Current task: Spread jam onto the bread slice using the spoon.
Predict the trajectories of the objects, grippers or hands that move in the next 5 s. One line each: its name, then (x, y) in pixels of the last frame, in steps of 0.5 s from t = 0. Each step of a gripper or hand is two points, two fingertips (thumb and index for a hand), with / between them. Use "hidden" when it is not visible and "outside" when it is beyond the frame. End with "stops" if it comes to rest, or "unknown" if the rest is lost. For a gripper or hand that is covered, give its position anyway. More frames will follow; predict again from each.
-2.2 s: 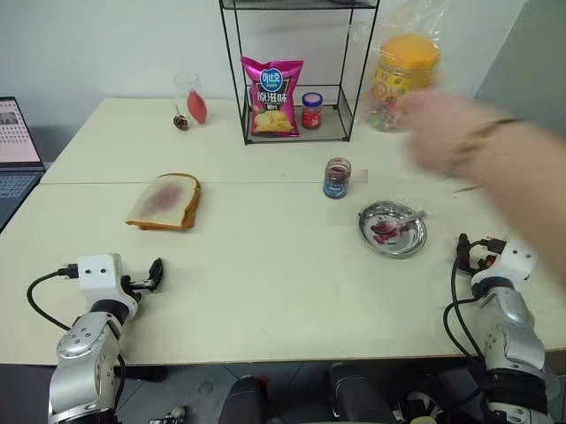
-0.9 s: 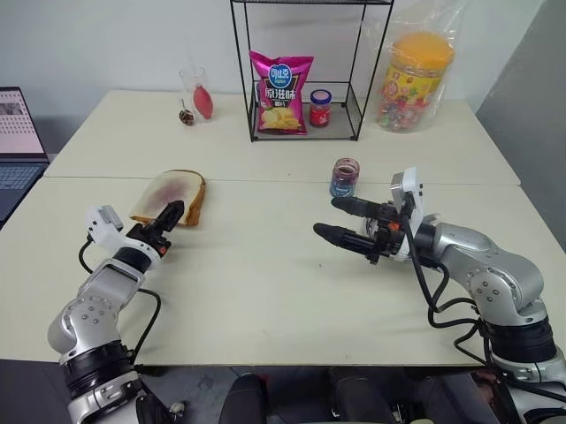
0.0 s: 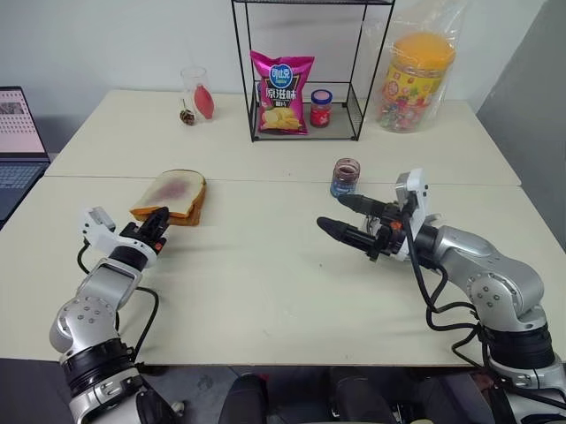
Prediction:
white bread slice: (171, 193) (207, 176) (277, 234) (300, 249) (312, 247) (309, 246) (307, 246) stops
clear plastic spoon: (405, 225) hidden (406, 225) (409, 227) (413, 230) (407, 224) (404, 223) (397, 222) (401, 216) (391, 182) (364, 146)
left gripper: (166, 208)/(164, 215) (206, 175)/(203, 180) (253, 237)/(252, 240) (274, 251)/(273, 254) (288, 246)/(288, 250) (277, 247)/(271, 224) (306, 251)/(300, 213) (316, 251)/(308, 211) (318, 248)/(310, 208) (316, 227)/(301, 193) (311, 202)/(286, 176)
right gripper: (317, 220)/(338, 198) (328, 216)/(350, 192) (345, 222)/(367, 200) (389, 218)/(414, 207) (440, 212)/(468, 213) (461, 226)/(462, 224) (439, 222)/(434, 198) (424, 212)/(422, 194) (426, 199)/(427, 193) (419, 157)/(421, 151) (388, 115)/(390, 108)
human hand: outside (478, 385)/(485, 382) (476, 379)/(485, 377) (478, 383)/(486, 384) (480, 389)/(488, 394) (479, 382)/(486, 380) outside (473, 371)/(480, 375) outside outside outside

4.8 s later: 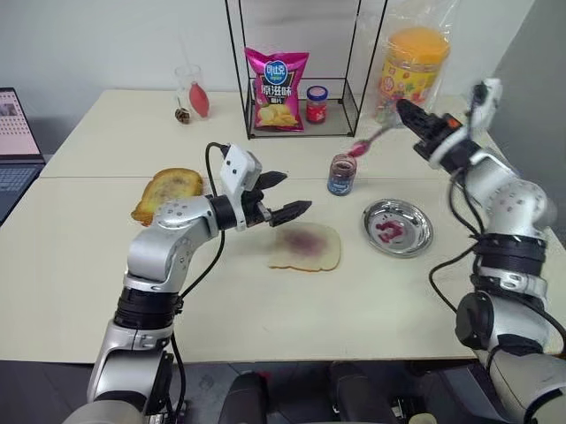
clear plastic spoon: (368, 142) (358, 152) (348, 162) (346, 163) (350, 158) (351, 154) (354, 152) (353, 148) (337, 156) (300, 207) (292, 234)
left gripper: (312, 202)/(287, 175) (310, 203)/(283, 176) (307, 203)/(279, 178) (307, 203)/(279, 179) (308, 204)/(279, 179) (308, 204)/(279, 179) (308, 202)/(279, 177) (304, 208)/(276, 182) (287, 240)/(265, 211) (263, 280)/(241, 248) (258, 286)/(233, 258)
right gripper: (397, 108)/(400, 101) (373, 125)/(375, 120) (350, 142)/(351, 138) (349, 143)/(350, 139) (359, 136)/(360, 131) (366, 130)/(367, 125) (374, 131)/(376, 125) (379, 127)/(381, 121) (361, 128)/(363, 122) (312, 176)/(313, 171) (298, 204)/(298, 200)
human hand: outside outside outside outside outside outside outside outside (541, 357)/(548, 364) (532, 358)/(537, 367) (541, 357)/(542, 365)

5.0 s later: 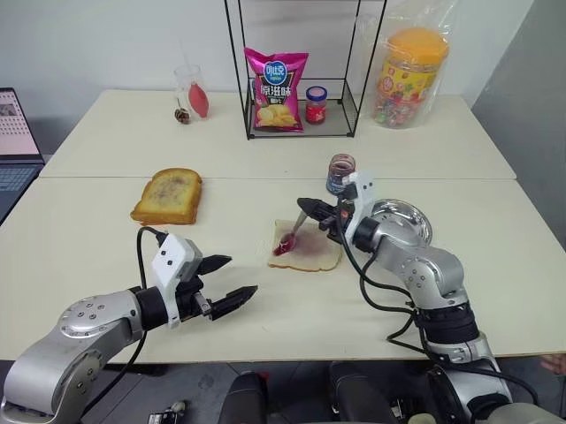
clear plastic spoon: (292, 234) (326, 226) (283, 227) (298, 242) (315, 236) (292, 236) (303, 234) (323, 226) (307, 233) (333, 239) (365, 236)
left gripper: (258, 286)/(233, 258) (265, 282)/(242, 253) (264, 286)/(241, 258) (260, 282)/(235, 254) (263, 279)/(239, 251) (262, 281)/(238, 253) (262, 280)/(238, 253) (264, 276)/(240, 248) (270, 280)/(247, 250) (280, 277)/(260, 246) (306, 265)/(291, 231)
right gripper: (298, 204)/(298, 200) (335, 201)/(336, 195) (302, 200)/(302, 194) (317, 215)/(317, 210) (334, 210)/(334, 205) (309, 207)/(310, 203) (318, 206)/(319, 202) (340, 201)/(340, 197) (326, 206)/(326, 201) (353, 216)/(354, 210) (389, 219)/(389, 211)
human hand: (541, 357)/(542, 365) (531, 360)/(536, 369) outside outside outside (550, 356)/(541, 358) (554, 358)/(546, 359) (555, 359)/(549, 360) outside outside outside

